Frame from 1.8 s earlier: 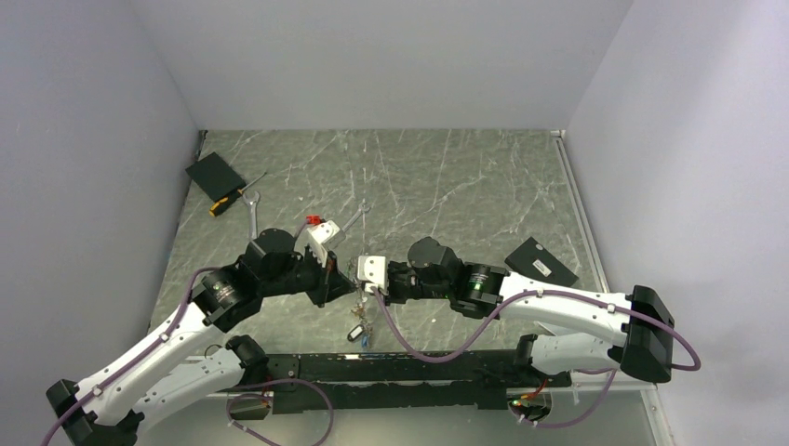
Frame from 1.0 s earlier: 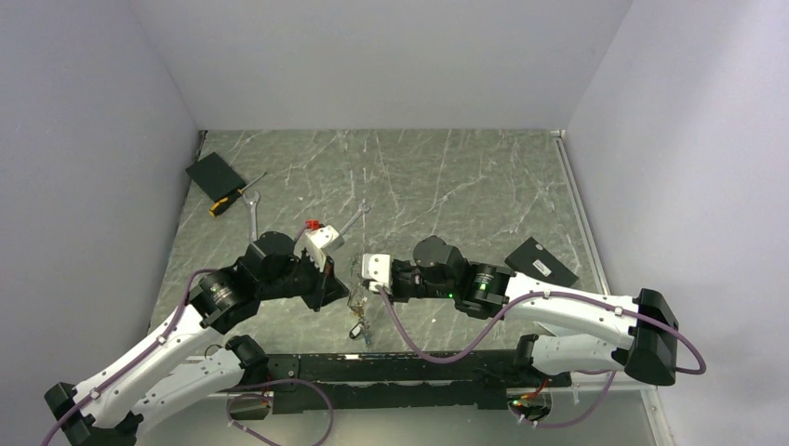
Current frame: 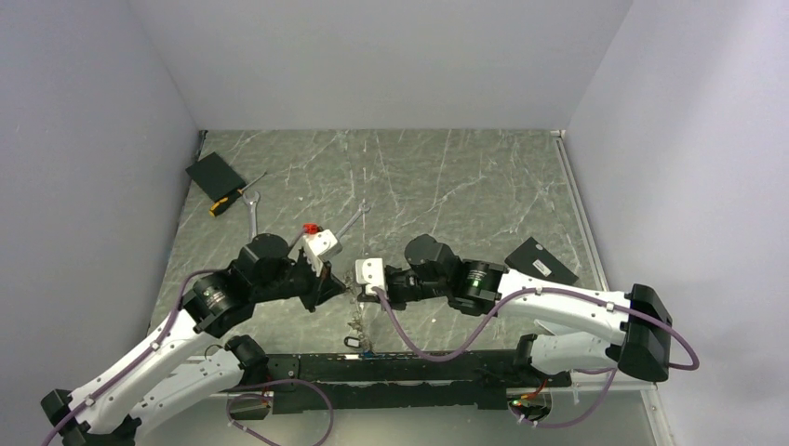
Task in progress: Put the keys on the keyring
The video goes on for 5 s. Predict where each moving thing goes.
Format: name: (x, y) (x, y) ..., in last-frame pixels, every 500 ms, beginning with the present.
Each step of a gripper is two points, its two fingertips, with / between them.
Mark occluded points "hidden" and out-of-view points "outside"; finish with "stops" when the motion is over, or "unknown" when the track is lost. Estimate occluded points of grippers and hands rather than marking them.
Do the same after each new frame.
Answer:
large metal keyring with tagged keys: (356, 299) (357, 293) (357, 286) (357, 280) (357, 282) stops
small dark-headed key: (349, 290) (349, 286) (350, 282) (350, 279) (350, 272) (351, 265) (349, 271) (349, 278) stops
robot's right gripper: (358, 298)/(358, 297) (356, 279)/(356, 279) (354, 276)/(354, 275) (359, 273)/(359, 272) stops

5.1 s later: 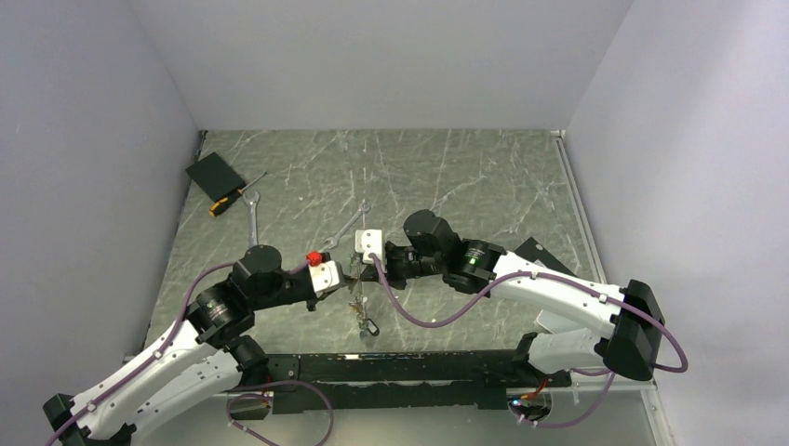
large metal keyring with tagged keys: (360, 287) (361, 287) (365, 282) (365, 280) (368, 292) (372, 300) (370, 296) (369, 297) (367, 295) stops
robot's right gripper: (361, 277)/(361, 276) (362, 277)/(362, 276) (365, 270)/(365, 269) (365, 264)/(365, 264) (378, 289)/(378, 288) (372, 288)/(372, 288) (369, 284)/(368, 284) (367, 287)/(367, 287) (367, 281)/(367, 281) (368, 280)/(368, 279) (367, 273)/(366, 273)

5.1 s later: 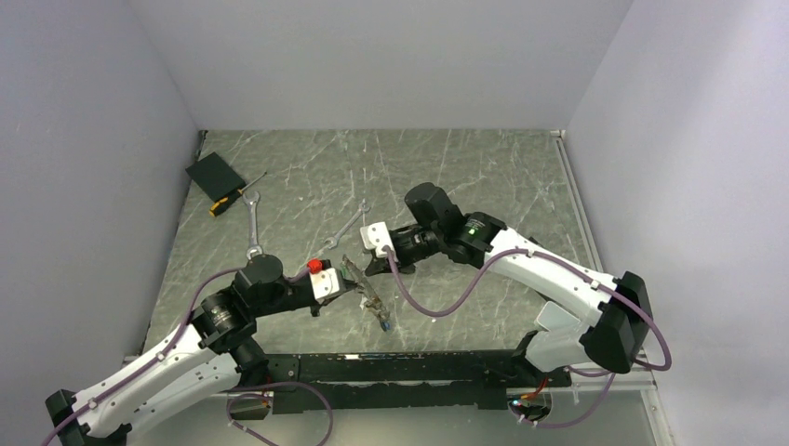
large metal keyring with tagged keys: (366, 288) (365, 290) (365, 284) (366, 277) (367, 266) (364, 266) (364, 268) (361, 275) (359, 281) stops
small dark-headed key: (357, 287) (356, 286) (358, 292) (361, 308) (361, 297) (367, 302) (365, 304) (361, 312) (356, 318) stops
robot's left gripper: (357, 285)/(357, 285) (356, 284)/(356, 284) (355, 278)/(358, 292) (349, 272)/(353, 284) (351, 257)/(356, 270) (359, 257)/(361, 263) (364, 260)/(366, 266) (363, 265)/(363, 265) (358, 272)/(358, 272) (358, 278)/(358, 278) (358, 278)/(358, 278)

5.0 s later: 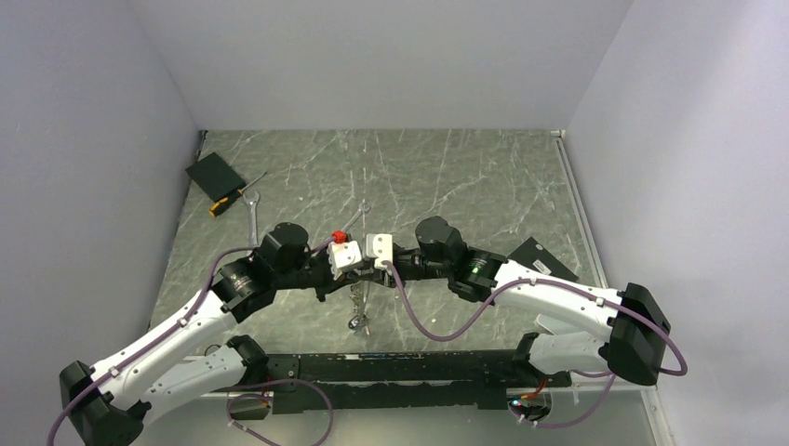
robot's left gripper: (358, 278)/(358, 278) (357, 279)/(357, 279) (354, 274)/(355, 276) (351, 259)/(357, 275) (355, 259)/(360, 275) (359, 267)/(360, 271) (361, 270)/(361, 270) (356, 263)/(356, 263) stops
robot's right gripper: (357, 277)/(357, 269) (357, 276)/(357, 271) (356, 272)/(356, 272) (363, 270)/(363, 270) (364, 269)/(364, 269) (365, 269)/(365, 269) (366, 267)/(366, 266) (353, 256)/(353, 256) (349, 256)/(349, 255) (349, 263)/(349, 263) (349, 263)/(349, 263)

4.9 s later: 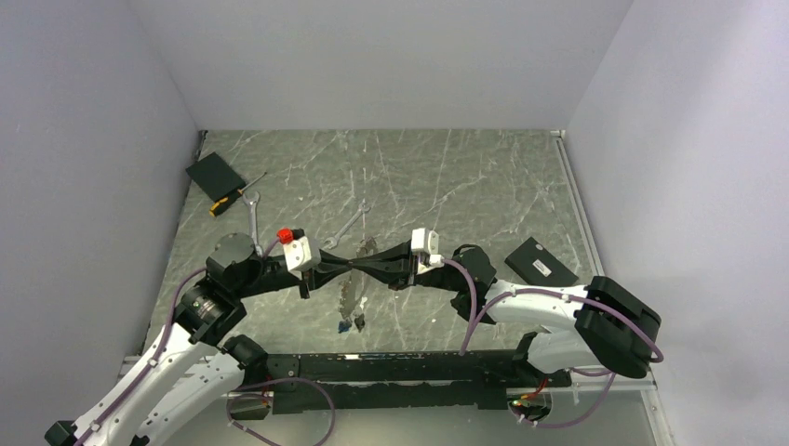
large metal keyring with tagged keys: (356, 280) (353, 272) (353, 273) (352, 277) (354, 277) (359, 275) (364, 274) (361, 272) (360, 273) (349, 268) (353, 262)
small dark-headed key: (356, 322) (339, 300) (338, 302) (338, 306) (346, 311) (356, 312) (362, 310) (355, 313) (355, 315) (338, 309) (361, 294)
robot's left gripper: (351, 263)/(351, 265) (351, 265)/(351, 265) (352, 266)/(352, 266) (351, 268)/(351, 268) (351, 270)/(351, 270) (346, 256)/(351, 268) (348, 257)/(352, 269) (352, 256)/(355, 267) (354, 262)/(354, 262) (347, 251)/(347, 251) (339, 249)/(342, 255)
robot's right gripper: (349, 263)/(349, 263) (357, 272)/(360, 257) (356, 267)/(359, 251) (353, 274)/(354, 263) (351, 270)/(351, 269) (358, 274)/(358, 274) (360, 262)/(360, 262) (355, 259)/(355, 259) (353, 257)/(353, 256) (338, 240)/(338, 240) (334, 241)/(334, 241)

